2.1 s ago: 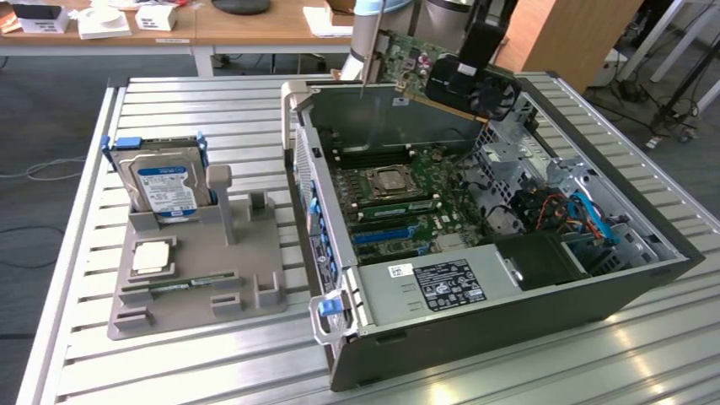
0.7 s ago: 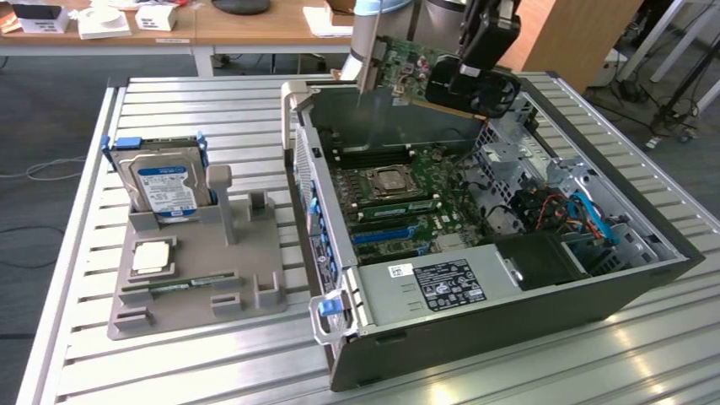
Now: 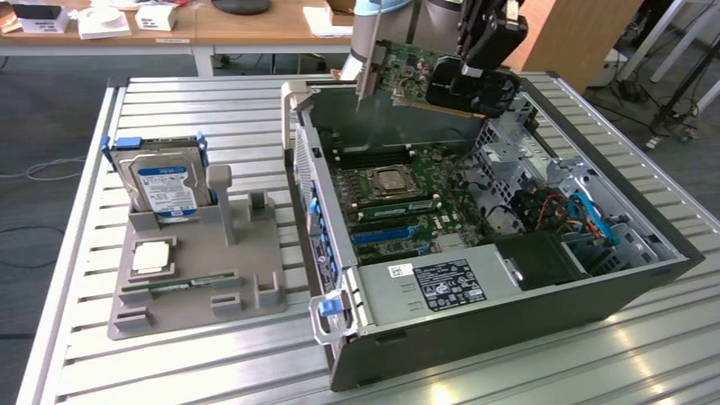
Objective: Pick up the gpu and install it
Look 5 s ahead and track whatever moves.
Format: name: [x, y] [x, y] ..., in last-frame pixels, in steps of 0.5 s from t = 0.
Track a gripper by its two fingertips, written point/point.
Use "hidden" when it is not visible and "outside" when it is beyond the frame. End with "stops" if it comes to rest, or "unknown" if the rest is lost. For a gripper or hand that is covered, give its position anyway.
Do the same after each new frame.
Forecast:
green graphics card with black fan: [439, 79] [438, 80] [437, 81] [436, 82] [436, 85] [435, 87] [433, 90] [431, 97] [429, 104] [427, 111] [425, 118]
black two-finger gripper: [470, 75]/[471, 70] [472, 76]/[472, 70] [473, 77]/[472, 71] [474, 78]/[472, 72] [474, 78]/[472, 73] [474, 80]/[472, 75] [474, 83]/[471, 78] [471, 91]/[468, 85] [468, 98]/[465, 92] [465, 105]/[463, 99] [462, 112]/[460, 107]

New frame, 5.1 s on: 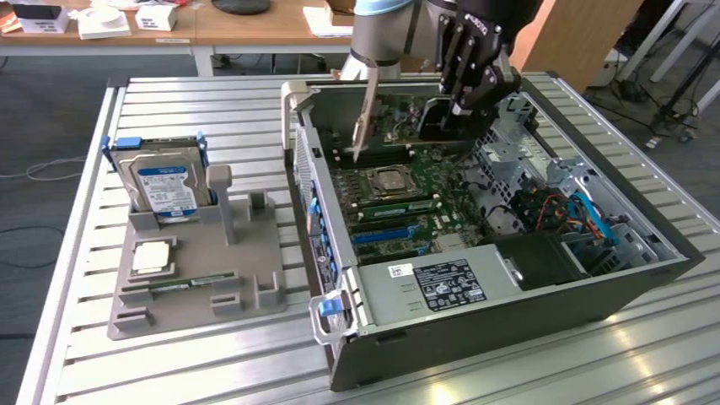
green graphics card with black fan: [424, 119] [422, 125] [420, 130] [419, 136] [416, 141] [414, 146] [413, 150] [411, 154] [410, 157] [409, 160] [408, 163]
black two-finger gripper: [461, 114]/[459, 108] [458, 120]/[456, 114] [455, 126]/[453, 121] [452, 133]/[450, 127] [450, 138]/[448, 133] [448, 144]/[446, 138] [446, 149]/[443, 143] [444, 153]/[442, 148] [443, 157]/[440, 152] [441, 160]/[439, 155] [440, 163]/[438, 157]

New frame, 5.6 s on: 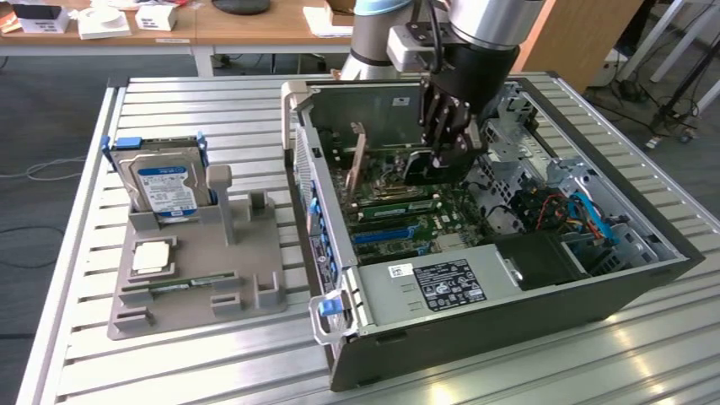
green graphics card with black fan: [407, 166] [406, 169] [405, 172] [405, 174] [405, 174] [404, 176] [404, 178] [403, 180] [402, 182] stops
black two-finger gripper: [439, 166]/[436, 161] [438, 169]/[436, 164] [437, 172]/[435, 167] [436, 174]/[434, 168] [435, 174]/[433, 169] [435, 176]/[432, 171] [434, 178]/[432, 172] [434, 180]/[431, 174] [433, 182]/[430, 177] [431, 185]/[429, 179] [429, 188]/[427, 182]

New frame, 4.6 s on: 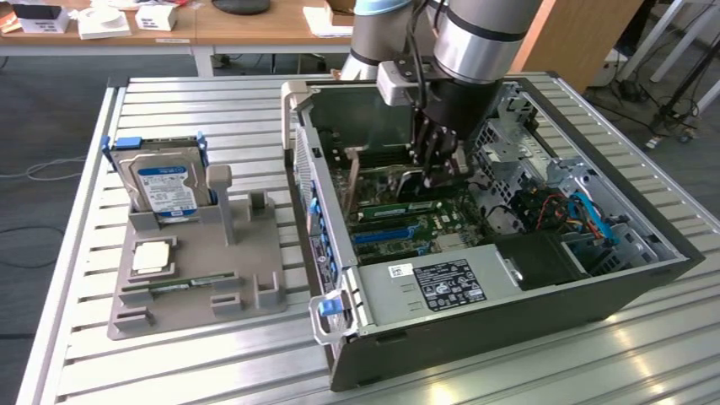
green graphics card with black fan: [401, 185] [399, 187] [398, 190] [397, 193] [396, 197] [395, 199] [395, 200] stops
black two-finger gripper: [431, 186]/[429, 180] [429, 188]/[427, 183] [428, 191]/[426, 185] [427, 194]/[425, 188] [426, 197]/[424, 191] [425, 199]/[423, 193] [424, 200]/[422, 195] stops

